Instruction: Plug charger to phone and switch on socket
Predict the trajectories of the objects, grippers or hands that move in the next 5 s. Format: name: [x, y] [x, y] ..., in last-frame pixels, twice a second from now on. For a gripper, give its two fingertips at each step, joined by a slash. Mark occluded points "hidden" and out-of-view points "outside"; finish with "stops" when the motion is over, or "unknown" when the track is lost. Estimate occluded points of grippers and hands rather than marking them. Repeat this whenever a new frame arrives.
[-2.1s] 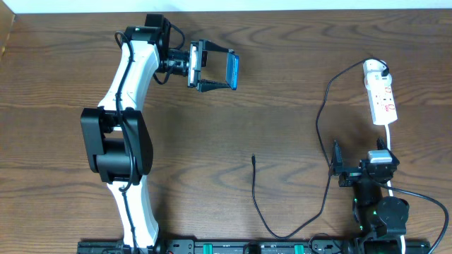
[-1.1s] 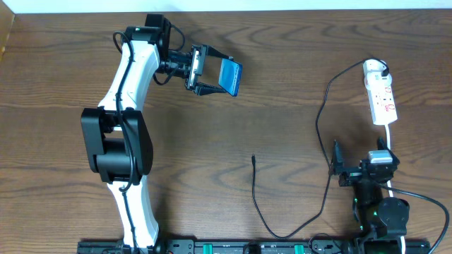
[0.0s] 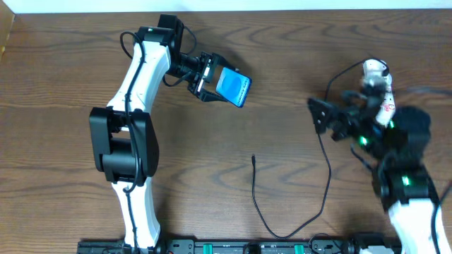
blue-screen smartphone: [233, 87] [239, 95] [246, 103] [256, 111] [264, 117] [266, 119] [267, 120] [269, 121] [272, 121] [287, 110] [278, 81]
robot's left gripper: [228, 97]/[238, 72] [229, 105]/[241, 82] [235, 111]/[249, 90] [248, 118]/[262, 97] [257, 124]/[273, 105] [259, 126]/[275, 106] [258, 127]/[274, 108] [260, 129]/[276, 109] [259, 127]/[278, 105] [241, 108]/[260, 83] [245, 84]/[263, 55]
robot's right gripper: [308, 99]/[338, 92] [283, 95]/[296, 106] [263, 107]/[277, 121] [260, 114]/[276, 129] [263, 116]/[277, 126] [267, 120]/[274, 125] [269, 121]/[274, 123] [271, 122]/[272, 122] [276, 120]/[276, 120] [293, 109]/[293, 109] [285, 83]/[285, 83]

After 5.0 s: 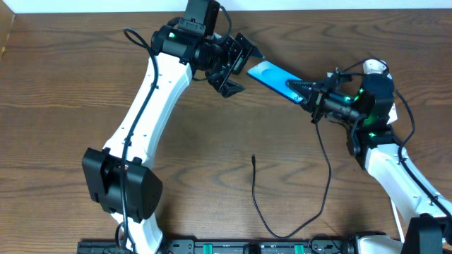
blue-screen smartphone: [278, 81] [277, 72] [279, 60] [283, 51] [283, 51] [283, 51] [283, 50] [282, 49] [237, 45] [202, 53] [181, 58]
robot's left gripper: [245, 84]/[263, 55] [247, 73]/[264, 43] [251, 58]/[266, 28] [255, 49]/[270, 18] [268, 43]/[283, 16] [273, 36]/[279, 24] [276, 29]/[277, 28] [272, 29]/[272, 28] [222, 19]/[222, 18] [186, 32]/[187, 31] [179, 34]/[179, 33]
robot's right gripper: [285, 83]/[285, 83] [279, 79]/[279, 79] [288, 62]/[288, 62] [292, 54]/[292, 54] [289, 55]/[289, 55] [289, 55]/[289, 55] [289, 53]/[288, 55] [298, 39]/[278, 69] [291, 57]/[281, 81] [259, 91]/[265, 112] [251, 123]/[275, 139]

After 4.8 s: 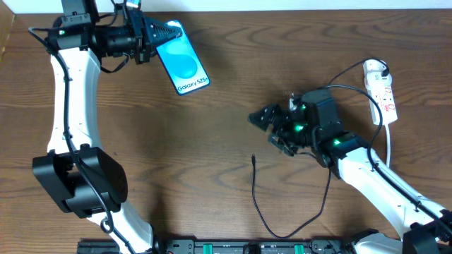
blue-screen smartphone: [181, 58] [180, 59] [179, 60] [179, 61] [179, 61] [179, 61] [179, 61] [179, 61] [177, 54] [173, 46] [169, 38]
black charger cable: [329, 173] [329, 173] [329, 173] [329, 173] [329, 173] [329, 173] [329, 173] [329, 173] [319, 167] [306, 160] [294, 153]
robot's left gripper: [179, 33]/[180, 32] [179, 34]/[179, 33] [178, 35]/[178, 34] [178, 36]/[178, 35] [178, 36]/[178, 35] [178, 36]/[178, 35] [178, 36]/[178, 35] [178, 36]/[178, 35] [178, 34]/[178, 34] [178, 20]/[178, 19] [165, 5]/[164, 4]
robot's right gripper: [250, 117]/[268, 137] [243, 135]/[272, 146] [236, 155]/[264, 159] [236, 164]/[259, 166] [239, 163]/[260, 165] [242, 163]/[262, 165] [245, 163]/[258, 165] [252, 164]/[252, 164] [222, 162]/[222, 162] [205, 122]/[205, 122] [203, 112]/[203, 112]

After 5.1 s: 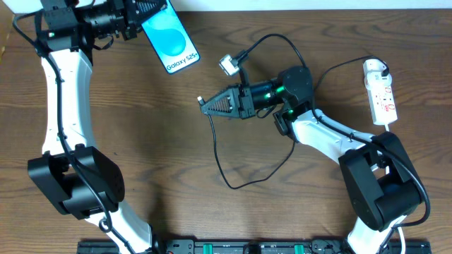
blue-screen smartphone: [169, 36] [177, 36] [182, 38] [185, 40] [185, 40] [185, 40] [186, 41] [186, 42] [186, 44] stops
black charger cable: [291, 152] [281, 140] stops
robot's left gripper: [165, 5]/[164, 4] [177, 6]/[177, 5] [180, 7]/[180, 6] [185, 9]/[185, 8] [185, 10]/[185, 9] [185, 11]/[185, 11] [185, 11]/[185, 10] [185, 12]/[185, 11] [186, 17]/[186, 16] stops
robot's right gripper: [203, 109]/[203, 109] [203, 96]/[203, 96] stops

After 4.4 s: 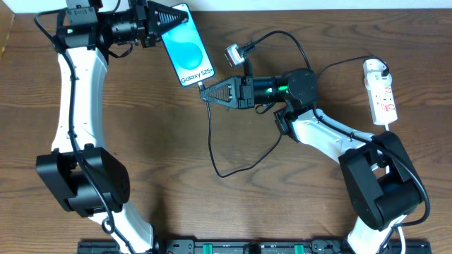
blue-screen smartphone: [186, 46] [187, 46] [187, 46] [188, 46] [187, 45] [186, 46] [185, 47] [184, 48] [193, 68] [207, 91] [213, 102]
black charger cable: [280, 139] [280, 139] [280, 139] [280, 139] [280, 139] [280, 139] [280, 139] [280, 139] [279, 141] [278, 146] [280, 152]
robot's left gripper: [186, 17]/[186, 17] [186, 17]/[186, 17] [188, 18]/[188, 17] [189, 18]/[189, 17] [189, 18]/[189, 17] [190, 18]/[190, 18] [185, 20]/[185, 19] [185, 20]/[185, 20] [190, 39]/[191, 38] [212, 70]/[213, 69] [218, 84]/[219, 83]
robot's right gripper: [202, 96]/[202, 96] [202, 96]/[202, 96] [202, 96]/[202, 96] [202, 95]/[202, 95] [202, 93]/[202, 93] [202, 89]/[201, 90] [216, 69]/[214, 77] [248, 87]/[257, 108] [275, 130]/[299, 146] [292, 138]/[318, 153] [294, 139]/[320, 154]

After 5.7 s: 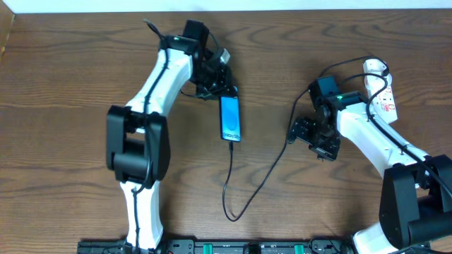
blue-screen smartphone: [230, 114] [243, 109] [250, 119] [248, 121] [253, 123] [252, 126] [255, 127] stops
black charger cable: [280, 156] [288, 157] [297, 162] [298, 162] [302, 164] [304, 167] stops
robot's left gripper: [236, 96]/[237, 96] [248, 90]/[249, 90] [254, 103]/[255, 103] [252, 105]/[253, 105] [256, 108]/[259, 107] [252, 112]/[259, 109] [247, 111]/[264, 106] [228, 107]/[249, 103] [184, 85]/[207, 83] [146, 72]/[178, 69] [130, 74]/[173, 69]

